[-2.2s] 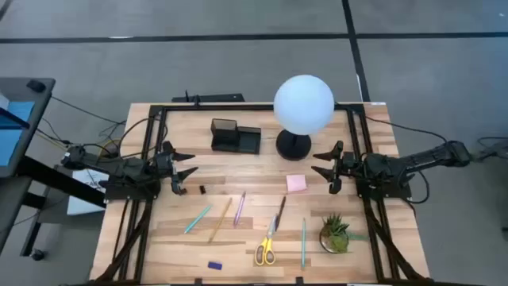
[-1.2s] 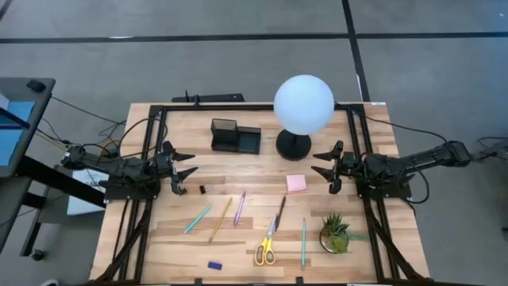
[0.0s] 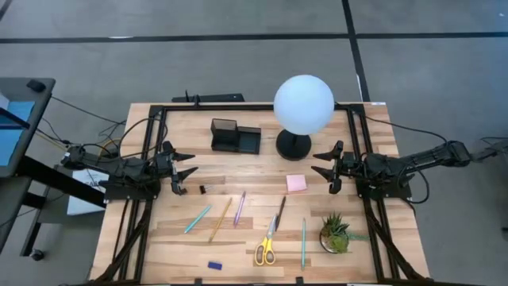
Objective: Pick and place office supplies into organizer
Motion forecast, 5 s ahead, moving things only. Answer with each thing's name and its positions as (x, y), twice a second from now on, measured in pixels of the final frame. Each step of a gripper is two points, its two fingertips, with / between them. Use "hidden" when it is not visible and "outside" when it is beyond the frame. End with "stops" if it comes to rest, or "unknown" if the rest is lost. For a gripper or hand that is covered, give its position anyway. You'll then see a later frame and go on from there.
robot's left gripper: (196, 157)/(199, 168) (196, 157)/(199, 168) (196, 157)/(199, 168) (196, 156)/(198, 167) (197, 159)/(198, 169) (201, 165)/(203, 174) (209, 166)/(212, 177) (206, 178)/(210, 188) (199, 183)/(203, 192) (199, 180)/(204, 192) (201, 182)/(206, 195)
robot's right gripper: (311, 167)/(312, 156) (311, 167)/(312, 156) (311, 167)/(312, 156) (311, 167)/(312, 156) (311, 166)/(313, 156) (312, 158)/(315, 148) (312, 152)/(314, 143) (300, 158)/(302, 148) (292, 164)/(295, 154) stops

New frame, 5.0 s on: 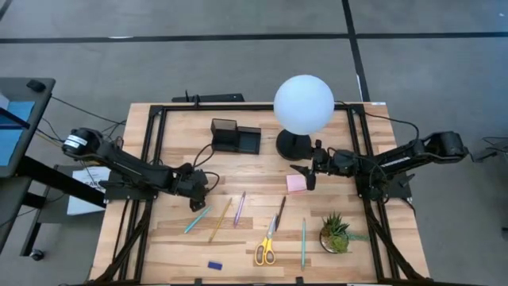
black binder clip: (204, 189) (205, 189) (207, 189) hidden hidden hidden hidden hidden (225, 145) stops
robot's left gripper: (201, 182)/(206, 195) (203, 182)/(208, 195) (205, 187)/(207, 192) (213, 173)/(215, 176) (221, 145)/(223, 148) (218, 139)/(223, 144) (220, 140)/(226, 147) (193, 170)/(200, 176) (183, 193)/(191, 198) (174, 192)/(180, 199) (179, 187)/(184, 195)

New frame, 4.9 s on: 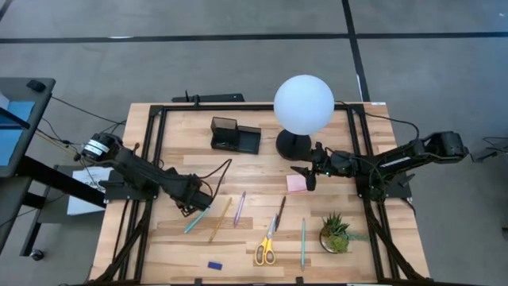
robot's left gripper: (176, 189)/(181, 197) (171, 187)/(178, 192) (178, 194)/(187, 195) (177, 194)/(186, 193) (178, 196)/(188, 194) (178, 191)/(187, 189) (177, 191)/(186, 190) (176, 191)/(185, 189) (175, 190)/(184, 189) (181, 185)/(186, 185) (199, 174)/(200, 174)

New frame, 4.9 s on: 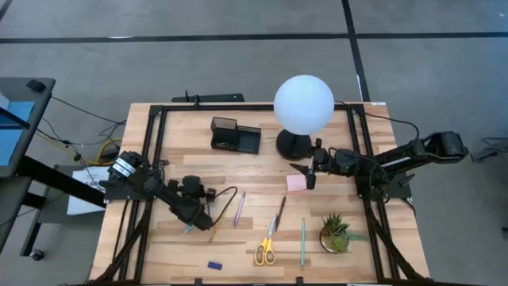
robot's left gripper: (197, 178)/(199, 178) (182, 161)/(184, 161) (173, 161)/(179, 162) (172, 159)/(178, 159) (167, 154)/(168, 154) (162, 160)/(162, 160) (167, 162)/(167, 162) (196, 147)/(196, 147) (201, 154)/(203, 157) (182, 140)/(187, 144) (189, 150)/(194, 153)

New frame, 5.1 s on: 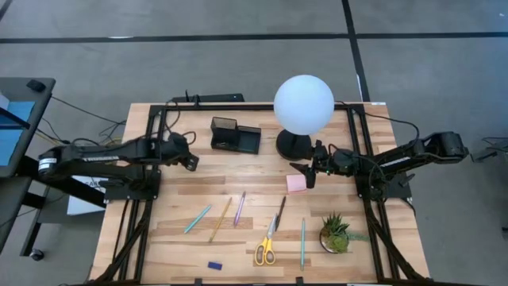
robot's left gripper: (188, 154)/(193, 156) (189, 156)/(197, 161) (189, 158)/(199, 164) (191, 157)/(200, 163) (194, 159)/(200, 163) (201, 158)/(206, 161) (215, 146)/(220, 150) (214, 138)/(219, 142) (214, 135)/(219, 139) (219, 135)/(225, 138) (222, 132)/(231, 138)

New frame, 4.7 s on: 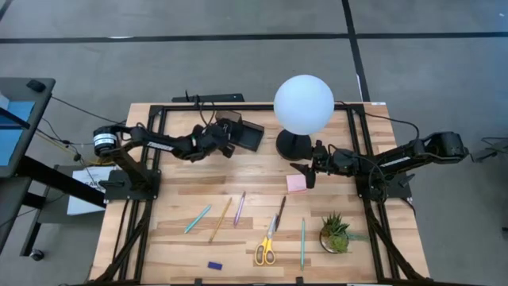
robot's left gripper: (220, 133)/(227, 137) (222, 139)/(230, 146) (219, 180)/(224, 190) (208, 224)/(211, 236) (214, 242)/(213, 257) (220, 247)/(217, 261) (219, 257)/(216, 271) (216, 257)/(215, 270) (214, 257)/(213, 270) (216, 257)/(215, 271) (213, 257)/(213, 264)

